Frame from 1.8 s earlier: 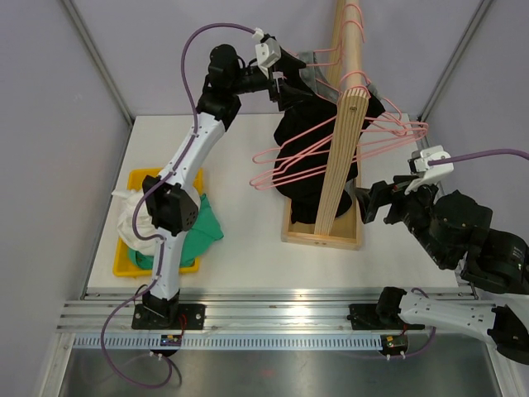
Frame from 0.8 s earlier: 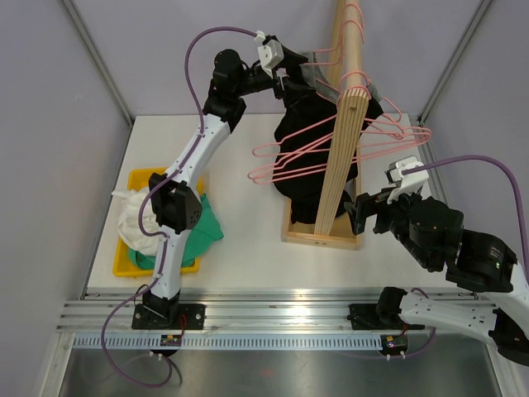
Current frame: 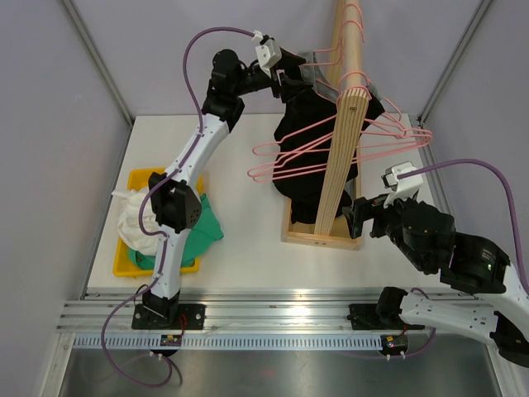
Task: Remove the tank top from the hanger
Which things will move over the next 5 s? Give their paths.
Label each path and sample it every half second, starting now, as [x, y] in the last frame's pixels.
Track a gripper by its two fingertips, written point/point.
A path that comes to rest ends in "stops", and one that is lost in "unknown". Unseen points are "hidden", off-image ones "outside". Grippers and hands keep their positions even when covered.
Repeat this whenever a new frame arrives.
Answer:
black tank top: [318, 152] [324, 154] [325, 155] [326, 155] [326, 154] [325, 152] [321, 151] [312, 151] [303, 150] [295, 150] [288, 163]
pink wire hanger: [341, 93] [349, 93] [352, 93] [355, 92] [352, 89] [349, 85] [342, 83] [325, 83] [309, 81] [292, 85] [275, 111]
robot's left gripper: [305, 61]/[312, 83] [316, 75]/[319, 87] [321, 77]/[324, 90] [324, 82]/[325, 86] [330, 88]/[331, 89] [318, 87]/[318, 87] [306, 82]/[306, 83] [299, 74]/[300, 75] [287, 67]/[288, 68] [277, 80]/[278, 80] [247, 90]/[247, 90]
robot's right gripper: [344, 207]/[378, 195] [351, 211]/[385, 200] [359, 213]/[392, 203] [358, 215]/[391, 206] [362, 217]/[394, 208] [363, 220]/[394, 211] [358, 222]/[389, 212] [357, 224]/[387, 214] [355, 224]/[386, 212] [358, 224]/[389, 213] [339, 221]/[370, 207]

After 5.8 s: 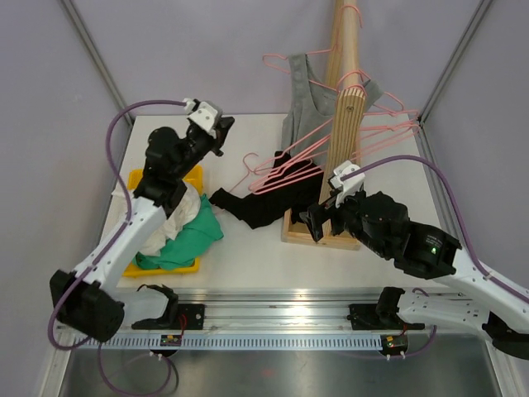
black tank top: [279, 195] [279, 195] [279, 195] [279, 195] [279, 195] [279, 195] [280, 193] [276, 188] [261, 163] [236, 165] [232, 177]
pink wire hanger: [251, 180] [251, 180] [251, 180] [251, 180] [251, 180] [251, 178] [255, 171] [248, 155] [225, 121] [181, 125] [172, 146]
robot's left gripper: [233, 119]/[234, 119] [235, 122]/[258, 135] [242, 153]/[259, 164] [245, 167]/[257, 176] [245, 172]/[255, 178] [251, 180]/[251, 180] [242, 180]/[242, 180] [232, 152]/[233, 152] [209, 119]/[209, 119] [159, 123]/[159, 123] [153, 145]/[153, 145]
robot's right gripper: [302, 213]/[330, 192] [302, 213]/[330, 192] [302, 211]/[330, 191] [302, 210]/[331, 190] [303, 210]/[332, 190] [303, 210]/[333, 190] [302, 210]/[331, 190] [301, 210]/[330, 191] [298, 214]/[326, 192] [259, 195]/[285, 169] [216, 169]/[243, 142]

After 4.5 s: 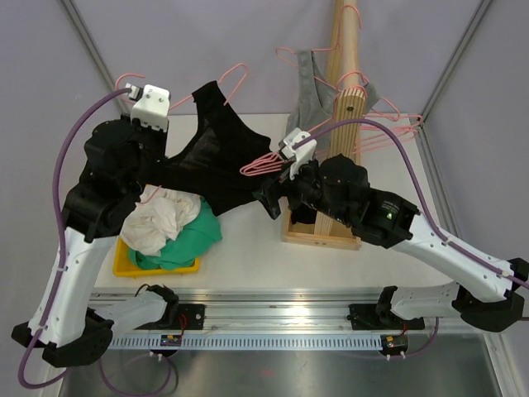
black tank top: [234, 165] [232, 178] [235, 187] [235, 188] [235, 189] [236, 187] [239, 181] [237, 178] [236, 189] [248, 202] [262, 212]
pink wire hanger: [178, 126] [173, 147] [182, 163] [182, 165] [182, 167] [181, 166] [177, 170] [166, 178] [162, 162] [166, 132] [177, 108]
robot's left gripper: [157, 124]/[157, 124] [154, 146]/[155, 146] [163, 159]/[164, 159] [164, 163]/[165, 163] [165, 164]/[166, 165] [164, 165]/[164, 165] [159, 165]/[159, 166] [148, 186]/[148, 187] [139, 180]/[139, 180] [151, 142]/[151, 142] [165, 118]/[166, 118]
robot's right gripper: [255, 192]/[282, 166] [214, 167]/[241, 140] [200, 157]/[224, 135] [208, 142]/[221, 132] [210, 139]/[212, 138] [219, 137]/[219, 137] [240, 121]/[240, 121] [250, 102]/[250, 102] [246, 117]/[246, 117] [226, 154]/[226, 154] [231, 170]/[231, 170]

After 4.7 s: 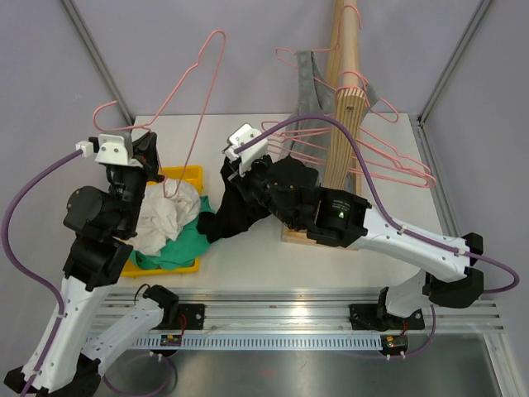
black tank top: [260, 207] [264, 218] [269, 229] stops
pink wire hanger: [169, 116] [185, 101] [201, 86] [239, 96] [273, 89] [334, 98] [355, 107] [365, 120] [358, 136] [356, 133] [343, 129]
robot's left gripper: [154, 132]/[155, 132] [164, 118]/[165, 118] [168, 91]/[169, 92] [218, 89]/[218, 89] [252, 77]/[252, 77] [310, 89]/[311, 90] [344, 97]/[344, 98] [344, 104]/[344, 104] [335, 115]/[335, 116] [317, 100]/[328, 124] [282, 65]/[311, 95]
robot's right gripper: [231, 161]/[231, 161] [220, 186]/[248, 161] [260, 172]/[295, 147] [367, 164]/[405, 143] [433, 159]/[472, 146] [446, 166]/[486, 157] [460, 173]/[497, 165] [459, 175]/[496, 167] [456, 176]/[493, 167] [450, 175]/[488, 166] [442, 174]/[482, 165]

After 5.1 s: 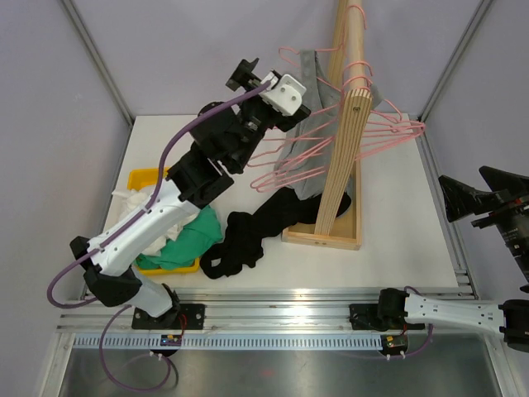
black tank top: [269, 229] [269, 229] [269, 229] [269, 229] [269, 229] [264, 226] [238, 204] [212, 182] [184, 163] [151, 164] [150, 185]
pink wire hanger: [339, 128] [346, 120] [340, 119] [342, 119] stops
robot's left gripper: [258, 61]/[295, 89] [155, 101]/[202, 101] [186, 152]/[220, 150] [221, 192]/[248, 193] [242, 219]/[268, 223] [248, 225]/[261, 227] [249, 225]/[250, 225] [216, 170]/[217, 170] [173, 117]/[175, 117] [111, 117]/[113, 116] [125, 159]/[126, 159]
robot's right gripper: [441, 174]/[481, 165] [425, 175]/[465, 165] [413, 179]/[453, 169] [414, 180]/[455, 170] [415, 179]/[456, 170] [418, 179]/[459, 171] [420, 178]/[461, 171] [419, 178]/[460, 171] [418, 178]/[459, 171] [415, 178]/[456, 171] [410, 178]/[452, 170]

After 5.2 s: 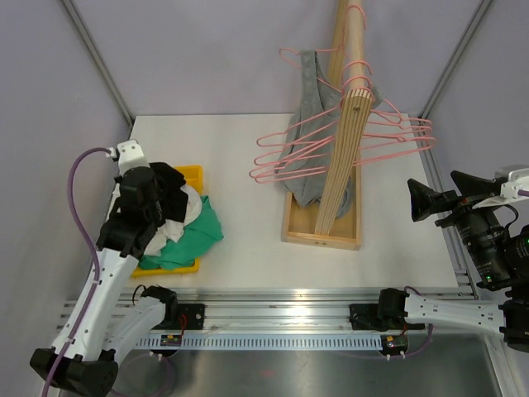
black tank top: [156, 197] [164, 206] [159, 209] stops
robot's left gripper: [141, 178]/[142, 178] [159, 208]/[160, 207] [154, 210]/[157, 208] [123, 213]/[148, 191] [100, 144]/[129, 120] [154, 87]/[188, 83] [200, 64]/[228, 79] [203, 62]/[230, 79] [205, 62]/[232, 82] [204, 63]/[232, 84] [214, 64]/[239, 86]
robot's right gripper: [409, 178]/[451, 170] [405, 178]/[446, 170] [402, 178]/[443, 169] [402, 177]/[444, 168] [401, 177]/[443, 168] [403, 150]/[451, 139] [430, 89]/[491, 81] [324, 64]/[383, 41] [352, 4]/outside [442, 1]/outside [438, 55]/[441, 53]

